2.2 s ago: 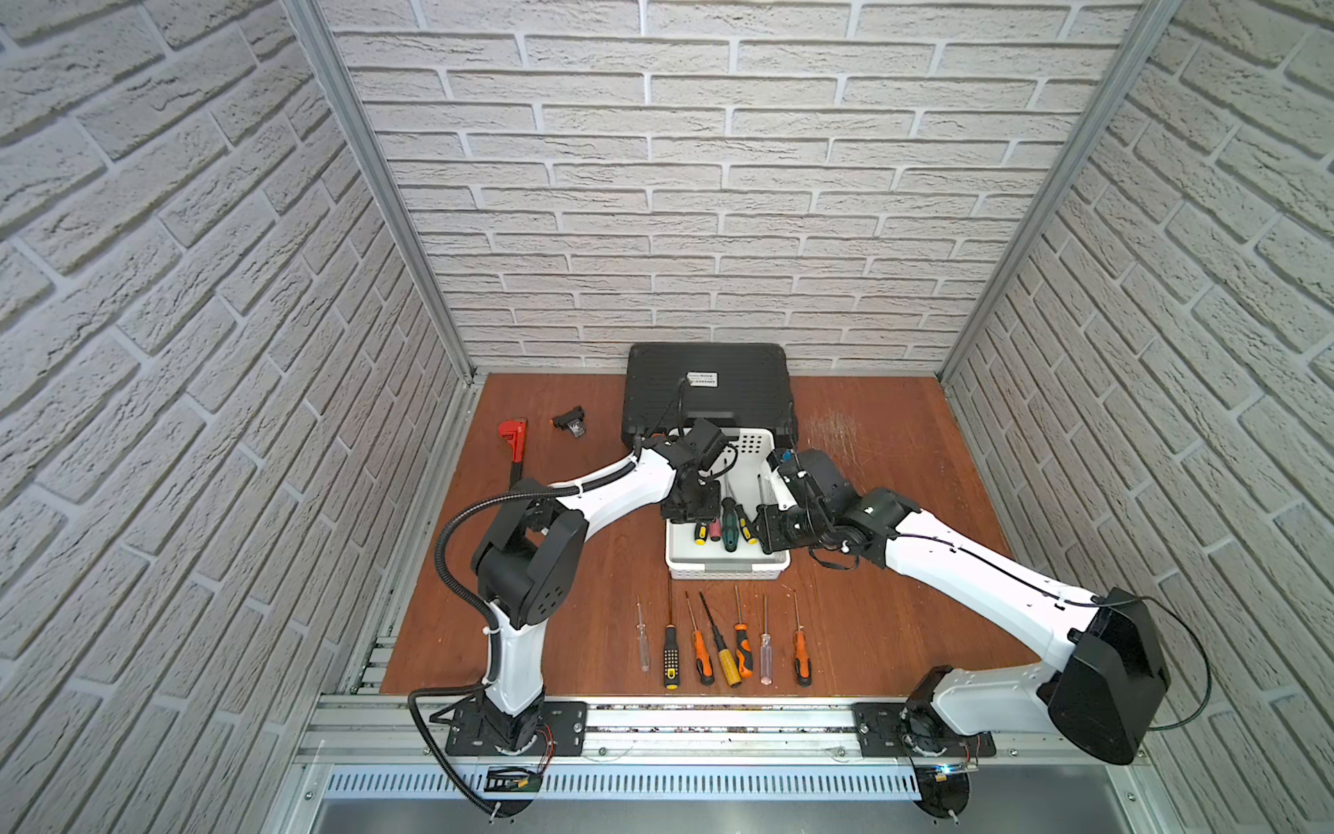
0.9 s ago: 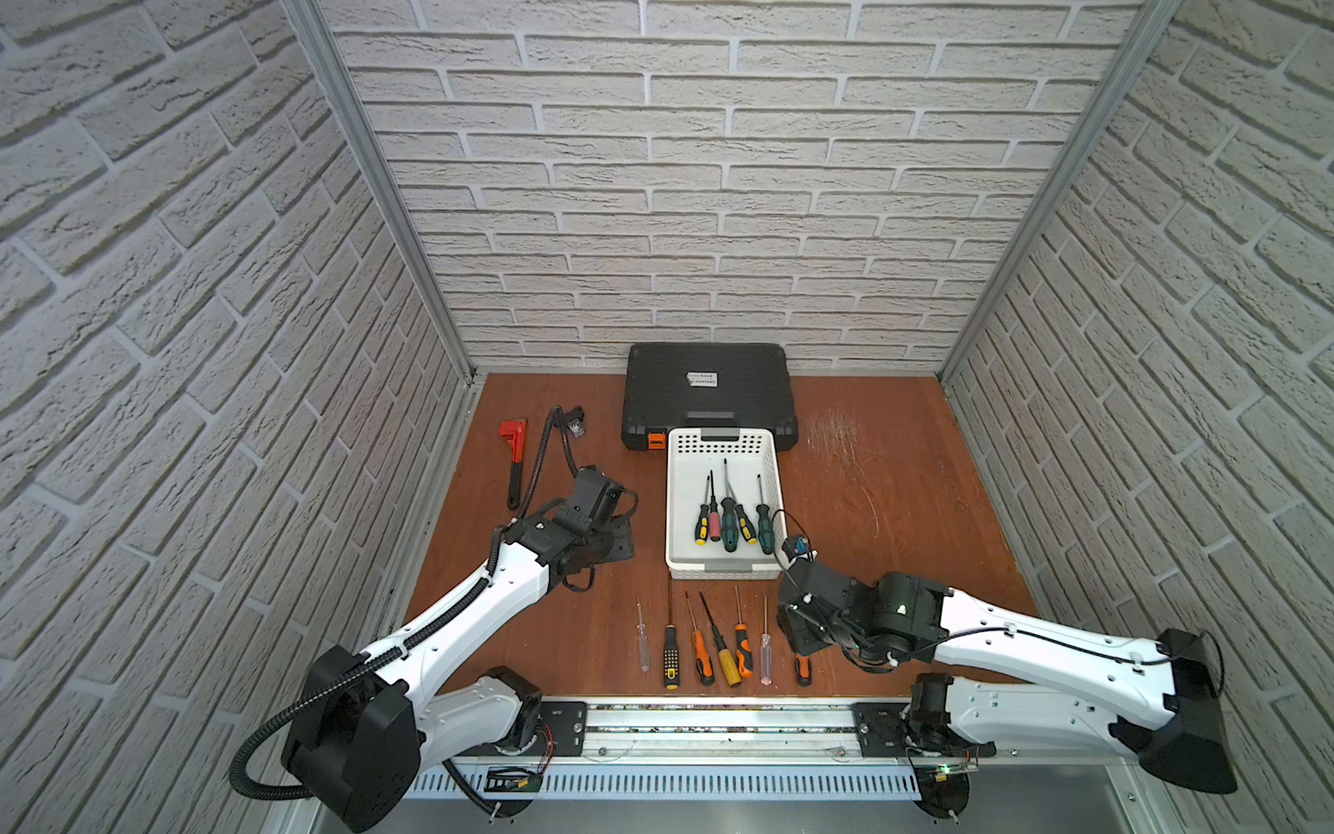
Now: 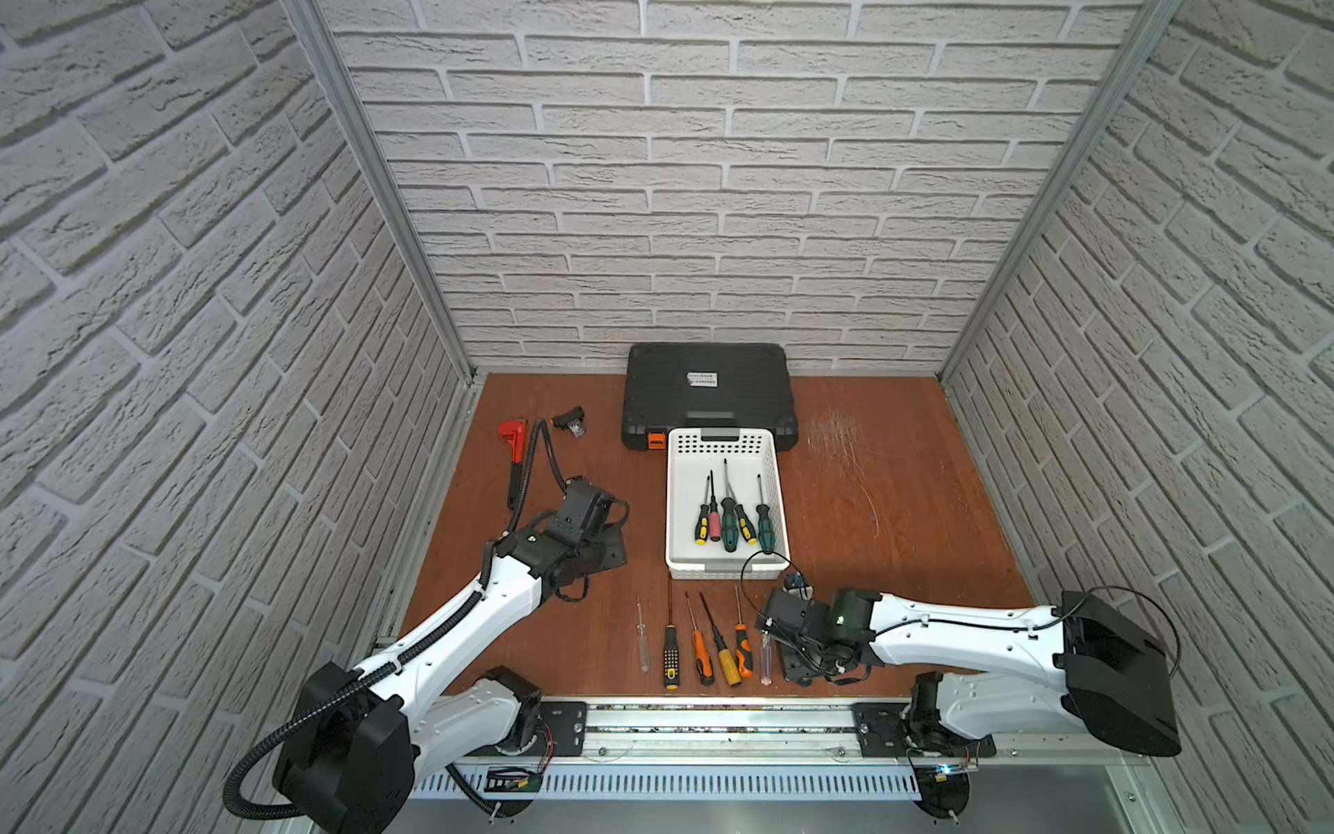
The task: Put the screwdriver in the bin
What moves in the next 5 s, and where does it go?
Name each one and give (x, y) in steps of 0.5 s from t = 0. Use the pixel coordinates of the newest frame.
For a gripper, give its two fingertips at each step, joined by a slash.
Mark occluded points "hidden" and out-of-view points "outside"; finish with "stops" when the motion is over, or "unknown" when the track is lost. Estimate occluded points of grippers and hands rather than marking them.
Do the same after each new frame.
orange-handled screwdriver with black cap: (800, 640) (800, 640) (806, 567) (765, 515) (713, 500) (693, 502) (686, 505) (681, 508) stops
robot's left gripper: (593, 550)/(619, 541) (593, 550)/(619, 541) (592, 548)/(617, 538) (591, 549)/(616, 538) (591, 553)/(616, 541) (591, 553)/(615, 541) (590, 553)/(615, 541) (595, 555)/(620, 543) (643, 614)/(669, 609) (657, 655)/(684, 653) (662, 658)/(681, 657)
robot's right gripper: (786, 661)/(814, 657) (793, 658)/(805, 658) (818, 620)/(831, 621) (761, 522)/(773, 521) (704, 515)/(714, 514) (681, 518)/(691, 518) (679, 525)/(689, 525) (675, 515)/(691, 516) (695, 500)/(709, 498) (723, 520)/(738, 518) (726, 523)/(741, 520)

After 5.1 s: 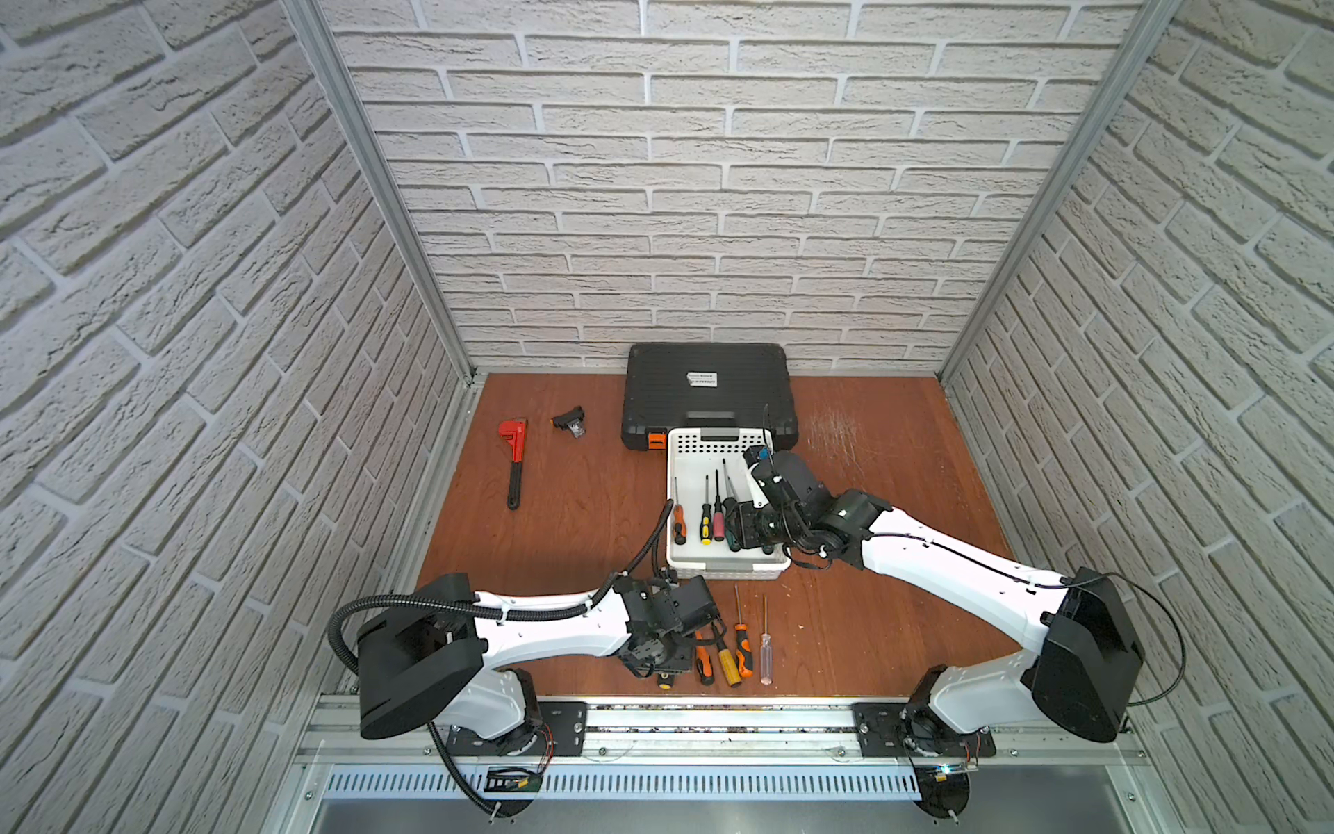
black screwdriver with yellow dots: (665, 636) (648, 625) (617, 575) (680, 513) (698, 502) stops
robot's left gripper: (664, 658)/(677, 658) (649, 649)/(662, 647) (610, 599)/(623, 594) (692, 519)/(704, 517) (695, 515)/(706, 513) (691, 523)/(702, 521) (691, 523)/(710, 519) (675, 504)/(698, 500) (626, 540)/(652, 534) (609, 546)/(635, 537) (604, 552)/(630, 542)
robot's right gripper: (726, 523)/(741, 520) (725, 522)/(740, 520) (720, 519)/(735, 517) (736, 523)/(750, 520) (743, 532)/(758, 529) (742, 536)/(757, 533) (742, 537)/(757, 534) (744, 537)/(759, 535) (754, 583)/(772, 578) (763, 652)/(788, 649) (760, 655)/(777, 653)

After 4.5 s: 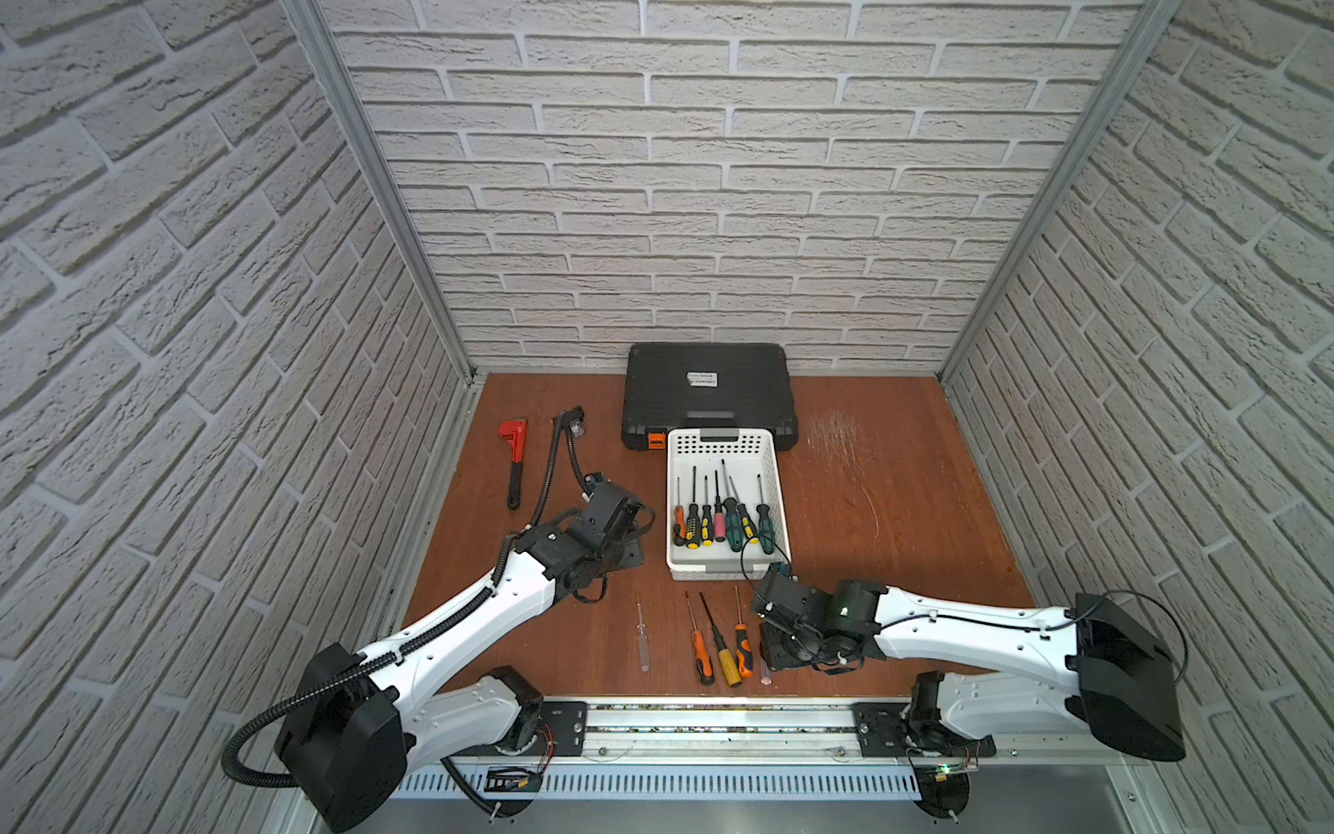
clear-handled screwdriver: (765, 640) (765, 640) (767, 640) (807, 634) (798, 540) (734, 512) (710, 513) stops
robot's left gripper: (609, 546)/(635, 537) (604, 552)/(630, 542) (597, 548)/(623, 538) (596, 537)/(622, 526) (599, 535)/(625, 524) (598, 538)/(623, 527) (598, 539)/(624, 527) (599, 543)/(626, 531) (601, 555)/(627, 544) (628, 626)/(656, 618) (635, 644)/(658, 637)
robot's right gripper: (763, 652)/(788, 649) (760, 655)/(777, 653) (760, 651)/(767, 650) (802, 643)/(810, 644) (793, 551)/(800, 552) (720, 509)/(726, 509) (706, 526)/(712, 526) (704, 523)/(712, 524) (703, 516)/(715, 516) (711, 492)/(721, 492) (714, 503)/(722, 503)

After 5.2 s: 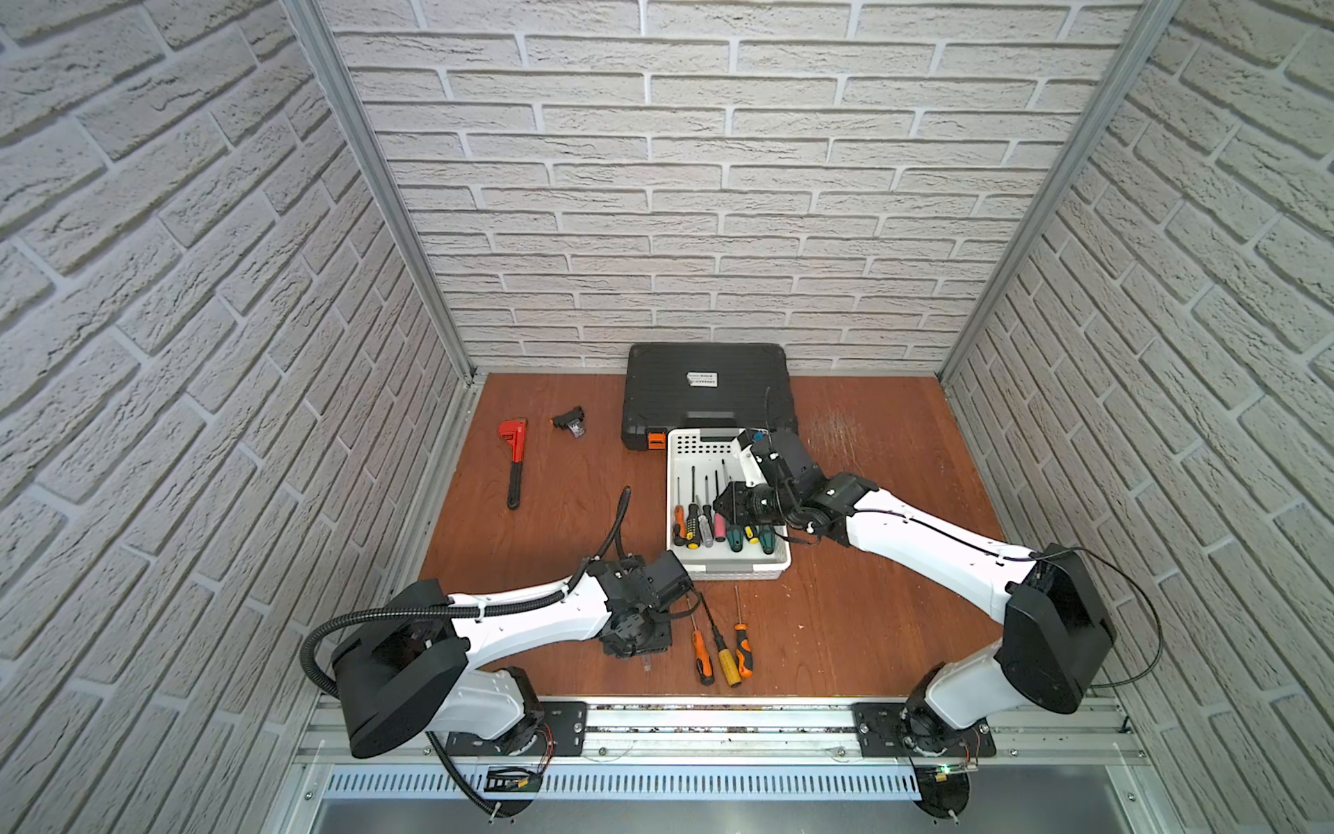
small thin clear screwdriver: (642, 636) (641, 620) (640, 582) (692, 509) (707, 509) stops
robot's left gripper: (639, 644)/(658, 639) (645, 642)/(651, 640) (636, 587)/(641, 585) (689, 516)/(694, 516) (703, 520)/(708, 519) (703, 521)/(714, 520) (698, 513)/(712, 511) (651, 525)/(674, 521) (607, 531)/(632, 524) (598, 541)/(623, 534) (593, 542)/(619, 534)
robot's right gripper: (714, 506)/(721, 506) (713, 508)/(720, 508) (713, 509)/(720, 509) (737, 506)/(744, 506) (754, 534)/(761, 534) (754, 536)/(761, 536) (749, 541)/(756, 541) (743, 584)/(751, 582) (739, 641)/(754, 637) (734, 646)/(751, 641) (736, 646)/(744, 644)

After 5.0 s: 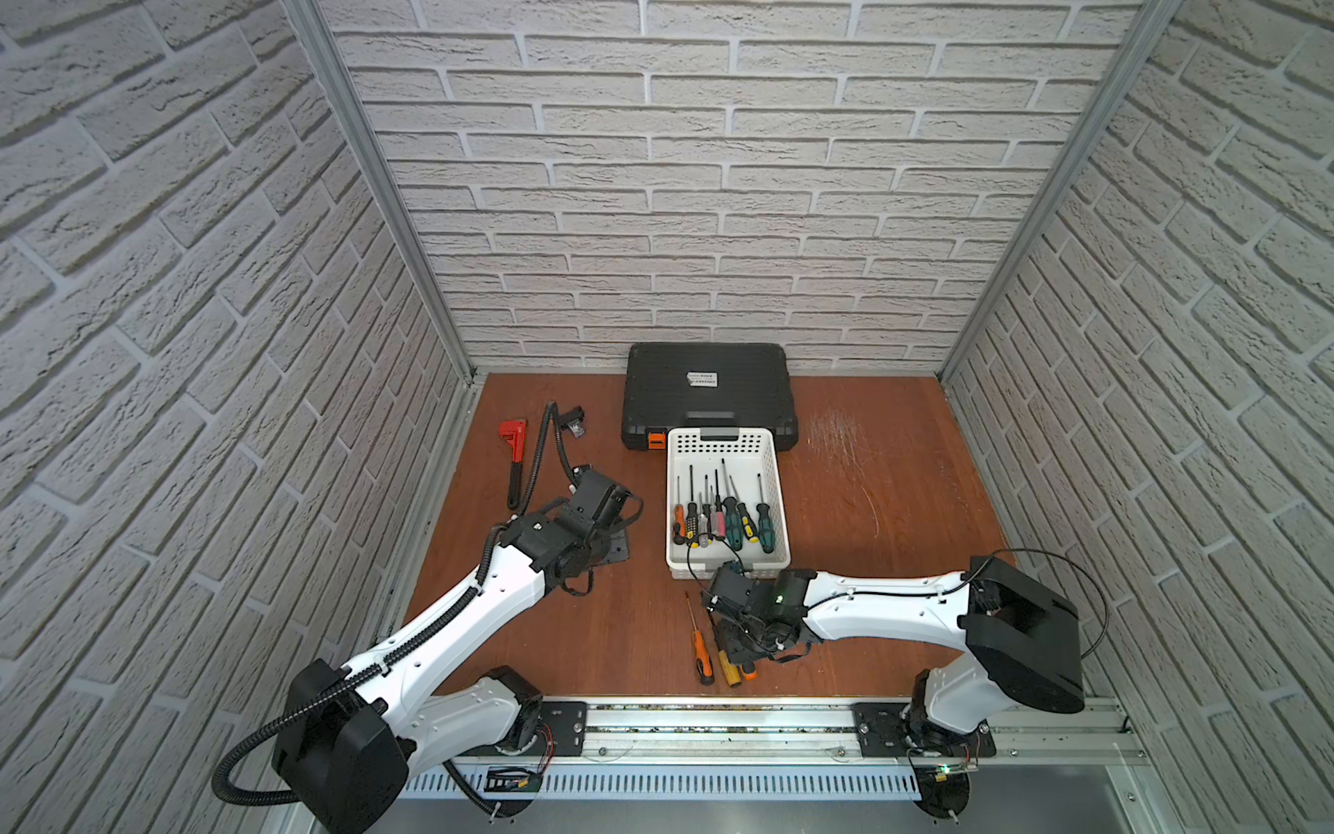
black and orange patterned screwdriver: (742, 632) (791, 641) (790, 570) (765, 508) (745, 507) (748, 514) stops
robot's left gripper: (593, 542)/(619, 534) (592, 538)/(618, 530) (592, 537)/(617, 528) (587, 540)/(612, 529) (587, 541)/(612, 531) (587, 542)/(612, 531) (590, 544)/(616, 534) (598, 558)/(625, 550) (649, 616)/(677, 614) (678, 648)/(707, 645) (681, 648)/(709, 644)
robot's right gripper: (736, 646)/(744, 644) (781, 654)/(790, 654) (828, 580)/(837, 582) (748, 505)/(757, 505) (742, 516)/(750, 515) (745, 521)/(753, 520) (742, 525)/(753, 524) (738, 518)/(753, 516) (743, 493)/(760, 491) (746, 503)/(761, 502) (744, 505)/(758, 504)

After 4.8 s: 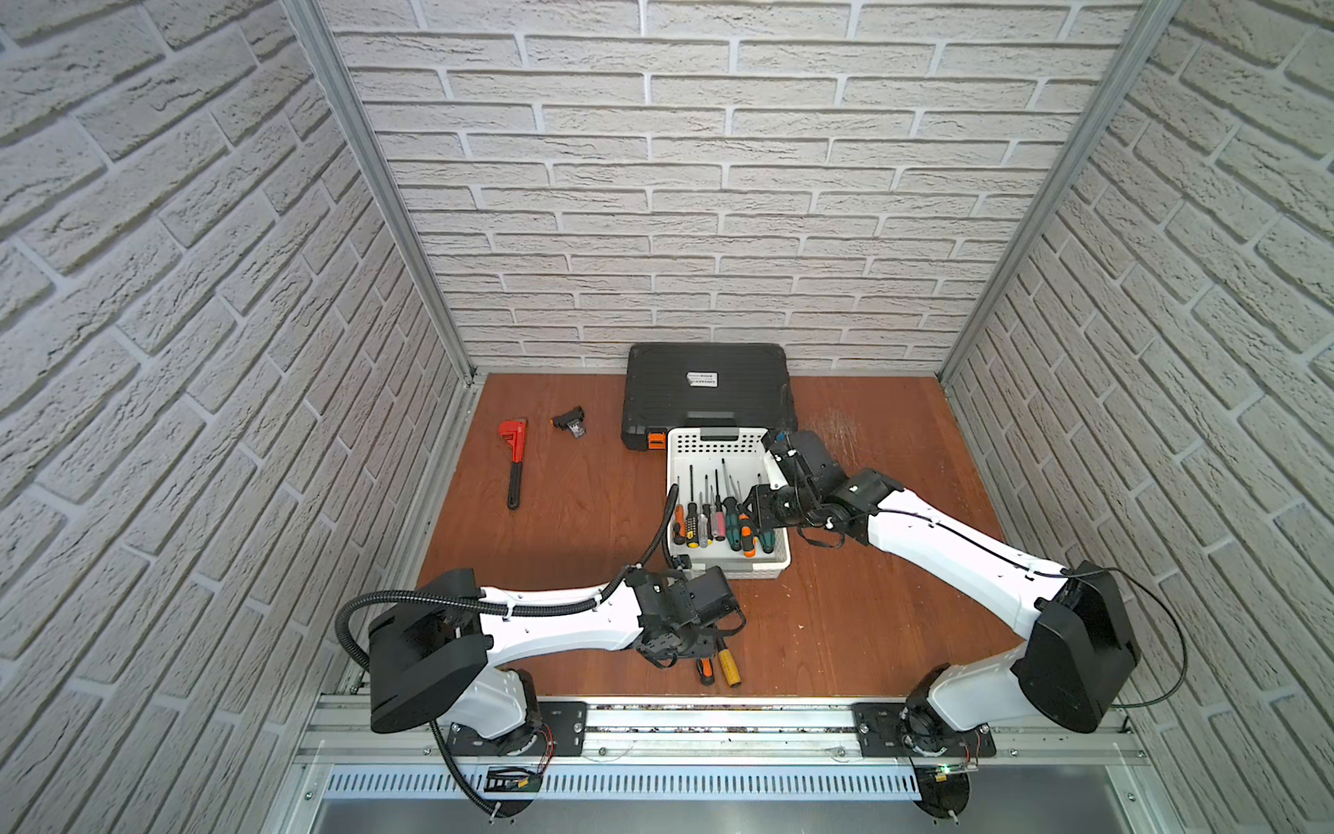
orange screwdriver with black stripe: (698, 640) (694, 642) (680, 646) (654, 615) (677, 539) (696, 509) (700, 518) (704, 518) (706, 522) stops
robot's left gripper: (681, 643)/(708, 638) (681, 656)/(707, 653) (680, 658)/(689, 657) (617, 633)/(626, 630) (661, 523)/(670, 522) (697, 515)/(706, 515) (698, 527)/(706, 526) (698, 525)/(711, 524) (690, 512)/(709, 510) (634, 533)/(657, 528) (594, 549)/(619, 540)
robot's right gripper: (745, 507)/(760, 505) (741, 507)/(756, 506) (741, 511)/(756, 510) (739, 509)/(753, 508) (749, 504)/(764, 502) (762, 522)/(778, 521) (757, 524)/(772, 522) (753, 526)/(769, 524) (746, 530)/(762, 527) (737, 601)/(756, 593) (711, 666)/(737, 651)

